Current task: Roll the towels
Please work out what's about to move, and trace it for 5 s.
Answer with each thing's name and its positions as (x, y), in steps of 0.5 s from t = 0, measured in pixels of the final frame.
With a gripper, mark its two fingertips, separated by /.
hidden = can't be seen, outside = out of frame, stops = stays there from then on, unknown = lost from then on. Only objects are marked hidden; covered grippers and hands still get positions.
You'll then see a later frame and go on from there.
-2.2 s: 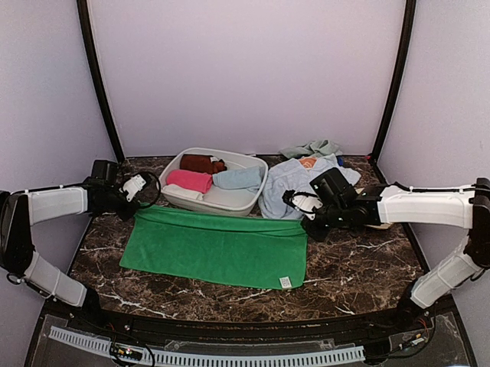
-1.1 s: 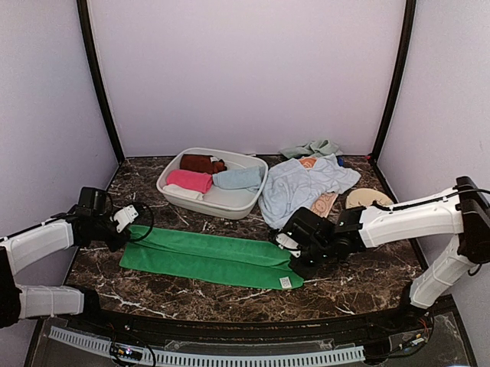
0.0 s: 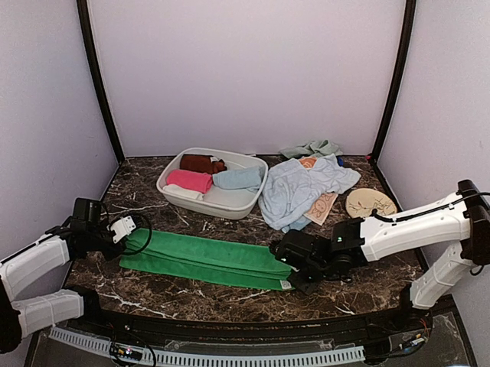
robot's left gripper: (124, 238)/(124, 239) (118, 246)/(122, 256) (123, 241)/(127, 250) (131, 239)/(135, 246) (131, 212)/(136, 220) (149, 243)/(152, 251) (157, 231)/(161, 240) (170, 257)/(171, 263) (179, 255)/(179, 256) (175, 250)/(175, 256) (157, 243)/(159, 252)
robot's right gripper: (297, 276)/(298, 275) (295, 289)/(305, 277) (288, 268)/(297, 260) (287, 282)/(294, 277) (285, 276)/(292, 271) (278, 249)/(285, 247) (267, 258)/(273, 257) (274, 258)/(279, 257) (275, 256)/(281, 256) (277, 256)/(282, 255) (280, 254)/(287, 253)

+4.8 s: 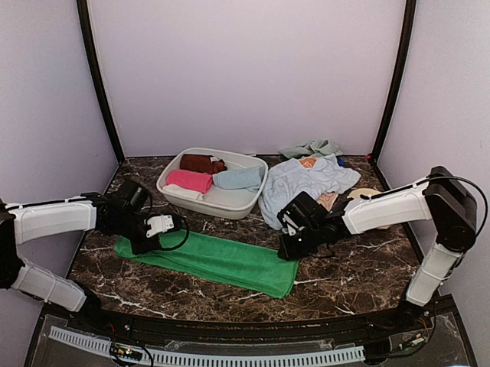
green towel: (210, 260) (209, 260) (207, 259) (206, 258) (206, 258) (206, 258) (206, 258) (223, 258) (250, 258) (244, 256) (229, 257)
robot's left gripper: (159, 240)/(161, 249) (159, 248)/(161, 256) (145, 227)/(148, 234) (137, 227)/(141, 233) (137, 228)/(140, 234) (137, 231)/(141, 238) (137, 228)/(140, 235) (136, 236)/(140, 244) (150, 240)/(154, 251) (137, 219)/(143, 228) (126, 218)/(132, 227)
robot's right gripper: (279, 255)/(284, 254) (280, 249)/(291, 247) (276, 294)/(289, 290) (273, 295)/(285, 292) (287, 293)/(287, 293) (293, 275)/(310, 273) (283, 265)/(297, 264) (309, 257)/(309, 257) (344, 236)/(344, 236) (278, 226)/(278, 226) (213, 239)/(214, 239)

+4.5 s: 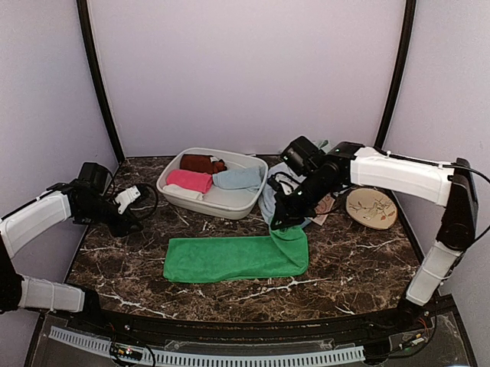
green towel: (242, 256) (228, 257) (215, 258) (214, 260) stops
robot's left gripper: (136, 219)/(142, 228) (126, 219)/(132, 227) (125, 221)/(130, 230) (123, 223)/(129, 233) (139, 226)/(144, 235) (164, 237)/(167, 242) (166, 240)/(166, 240) (164, 240)/(164, 240) (162, 231)/(165, 236) (169, 246)/(172, 252) (166, 251)/(169, 255)
robot's right gripper: (273, 228)/(273, 228) (211, 239)/(211, 239) (188, 241)/(189, 241) (175, 247)/(185, 250) (192, 226)/(204, 230) (208, 259)/(221, 261) (191, 265)/(203, 265) (195, 298)/(207, 290) (226, 237)/(236, 235) (232, 246)/(241, 244) (232, 247)/(240, 245)

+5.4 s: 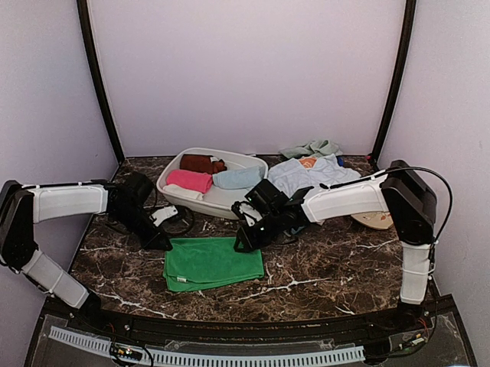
green towel: (211, 262) (210, 256) (210, 257) (208, 256) (199, 254) (193, 255) (189, 258) stops
robot's left gripper: (170, 248)/(171, 248) (170, 228)/(170, 228) (164, 229)/(169, 239) (179, 241)/(184, 255) (174, 235)/(178, 250) (159, 198)/(166, 217) (156, 218)/(162, 236) (153, 225)/(156, 246) (158, 232)/(162, 250) (151, 242)/(154, 261) (147, 248)/(149, 268)
robot's right gripper: (235, 249)/(243, 247) (240, 250)/(248, 249) (243, 255)/(251, 253) (242, 254)/(249, 252) (231, 283)/(238, 281) (221, 270)/(230, 267) (209, 293)/(217, 289) (215, 264)/(239, 239) (221, 284)/(227, 249) (211, 306)/(206, 283) (204, 306)/(201, 292)

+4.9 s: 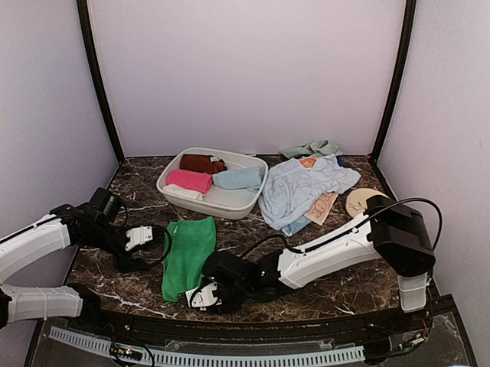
green towel: (188, 259) (188, 255) (188, 254) (187, 252) (187, 252) (186, 252) (186, 252) (186, 251) (187, 247) (188, 244) (189, 242)
robot's left gripper: (147, 248)/(150, 268) (144, 245)/(145, 267) (147, 249)/(147, 271) (169, 267)/(163, 290) (172, 274)/(170, 284) (169, 276)/(169, 278) (169, 279)/(169, 280) (171, 279)/(171, 279) (171, 278)/(171, 280) (159, 238)/(161, 251) (157, 245)/(155, 266)
robot's right gripper: (205, 306)/(201, 290) (200, 286)/(200, 286) (198, 284)/(198, 284) (193, 280)/(193, 280) (191, 279)/(192, 279) (203, 272)/(216, 263) (220, 248)/(238, 225) (204, 306)/(200, 283) (184, 293)/(181, 281) (179, 282)/(179, 282) (184, 265)/(184, 264)

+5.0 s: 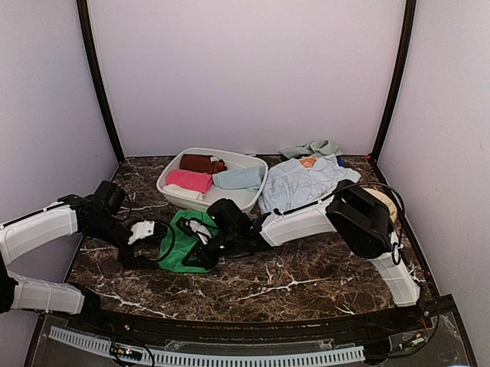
robot's left gripper: (159, 244)/(157, 268) (172, 255)/(166, 279) (173, 263)/(172, 267) (171, 270)/(171, 272) (169, 273)/(169, 274) (169, 273)/(169, 275) (162, 243)/(163, 260) (159, 239)/(158, 261) (169, 248)/(163, 269) (180, 256)/(175, 273) (181, 263)/(181, 264)
robot's right gripper: (184, 265)/(184, 264) (181, 267)/(182, 267) (182, 263)/(185, 262) (215, 251)/(232, 232) (205, 281)/(213, 248) (181, 287)/(179, 269) (184, 275)/(185, 273) (188, 272)/(189, 271) (193, 266)/(194, 266) (193, 266)/(193, 265) (193, 260)/(200, 260)

